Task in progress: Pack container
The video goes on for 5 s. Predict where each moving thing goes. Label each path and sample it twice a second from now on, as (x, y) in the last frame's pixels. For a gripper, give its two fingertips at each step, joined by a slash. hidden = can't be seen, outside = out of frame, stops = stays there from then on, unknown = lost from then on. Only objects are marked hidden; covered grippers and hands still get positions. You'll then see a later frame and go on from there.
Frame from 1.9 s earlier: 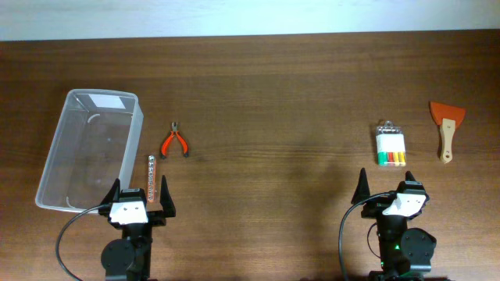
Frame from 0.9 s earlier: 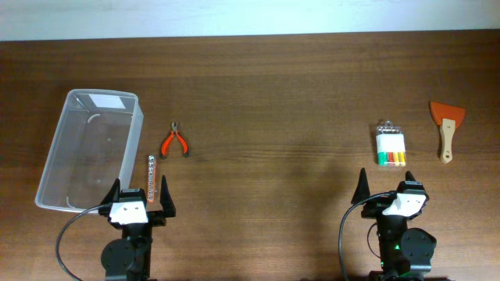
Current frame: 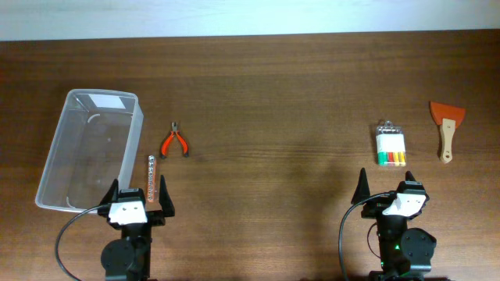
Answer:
clear plastic container: (91, 151) (91, 151) (91, 151) (91, 151) (91, 151) (91, 151) (91, 151) (91, 150) (91, 149) (92, 145) (94, 139)
robot's left gripper: (118, 180)/(161, 177) (114, 181)/(157, 176) (89, 174)/(136, 161) (89, 164)/(135, 151) (76, 197)/(108, 161) (60, 223)/(70, 179) (77, 220)/(88, 182) (79, 220)/(88, 191) (80, 220)/(88, 194) (83, 212)/(86, 202) (89, 202)/(89, 200)
robot's right gripper: (363, 170)/(405, 172) (364, 169)/(404, 173) (359, 166)/(396, 170) (360, 147)/(401, 153) (365, 128)/(408, 131) stops

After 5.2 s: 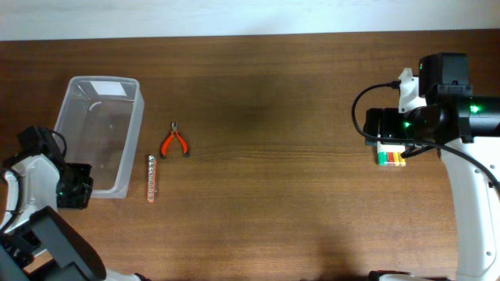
clear plastic container: (95, 137) (148, 96) (197, 109) (246, 135) (265, 145) (264, 145) (258, 146) stops
robot's left gripper: (90, 198)/(90, 197) (95, 137)/(96, 136) (180, 121)/(182, 121) (205, 145)/(206, 145) (200, 152)/(210, 152) (196, 153)/(207, 154) (191, 153)/(202, 154) (190, 128)/(204, 130) (125, 100)/(169, 98) (55, 126)/(102, 108) (77, 142)/(119, 125)
robot's right gripper: (365, 131)/(408, 132) (366, 130)/(409, 132) (376, 120)/(423, 122) (377, 121)/(424, 122) (377, 121)/(424, 122) (377, 121)/(424, 122) (377, 121)/(424, 122) (377, 121)/(424, 123) (407, 125)/(460, 135) (450, 156)/outside (422, 129)/(468, 138)

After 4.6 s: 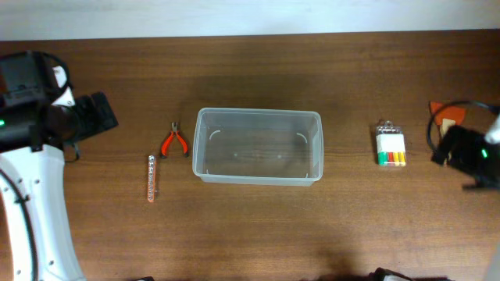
clear pack of coloured pieces with white label: (391, 145) (391, 145) (391, 145) (391, 145) (391, 145) (390, 145) (390, 142) (392, 138) (393, 134) (353, 123) (292, 109)
robot's left gripper: (63, 132)/(109, 115) (76, 138)/(118, 121) (75, 134)/(116, 117) stops
robot's right gripper: (440, 149)/(493, 172) (413, 132)/(456, 139) (377, 132)/(413, 133) (379, 133)/(415, 135) (374, 149)/(409, 151) (371, 147)/(402, 149) (375, 147)/(398, 149) (377, 147)/(396, 149) (377, 146)/(397, 147) (374, 69)/(396, 67) (279, 113)/(291, 94)

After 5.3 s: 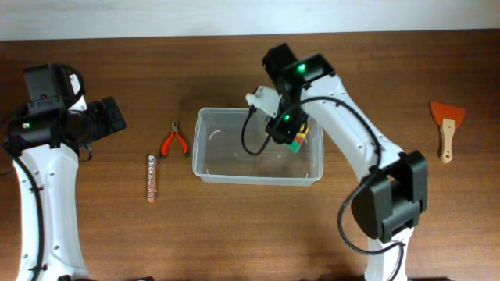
clear pack of coloured pieces with white label: (285, 132) (284, 150) (284, 157) stops
robot's right gripper: (278, 140)/(287, 123) (280, 162)/(289, 146) (282, 173)/(295, 147) (279, 105)/(306, 76) (448, 64)/(497, 74) (444, 119)/(483, 131) (429, 131)/(463, 142) (425, 137)/(458, 148) (425, 142)/(458, 152) (426, 144)/(454, 153) (434, 147)/(445, 150)

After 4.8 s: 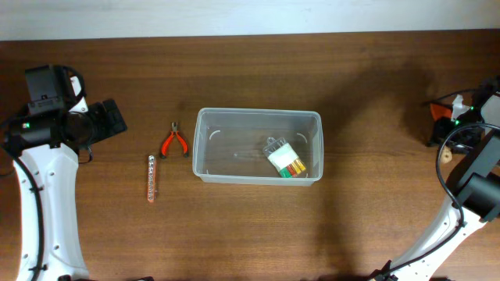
orange scraper with wooden handle: (447, 130) (444, 130) (444, 130) (406, 128) (373, 128) stops
robot's right gripper: (431, 146)/(448, 151) (437, 148)/(442, 149) (438, 148)/(442, 149) (434, 130)/(438, 131) (377, 55)/(377, 55) (362, 56)/(362, 56) (385, 67)/(401, 70) (351, 69)/(379, 96) (343, 88)/(362, 115) (348, 116)/(366, 140) (345, 121)/(362, 145)

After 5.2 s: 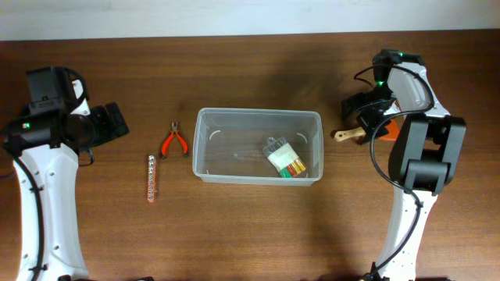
orange scraper with wooden handle: (370, 129) (370, 129) (370, 128) (370, 125) (369, 121) (369, 120) (369, 119) (369, 119) (369, 119) (368, 117) (368, 114)
robot's right gripper: (345, 119)/(361, 143) (345, 121)/(360, 140) (342, 125)/(352, 136) (344, 127)/(351, 135) (346, 129)/(350, 133) (347, 131)/(349, 132) (347, 130)/(349, 132) (347, 130)/(349, 132) (347, 130)/(349, 132) (347, 130)/(349, 132) (352, 130)/(354, 132)

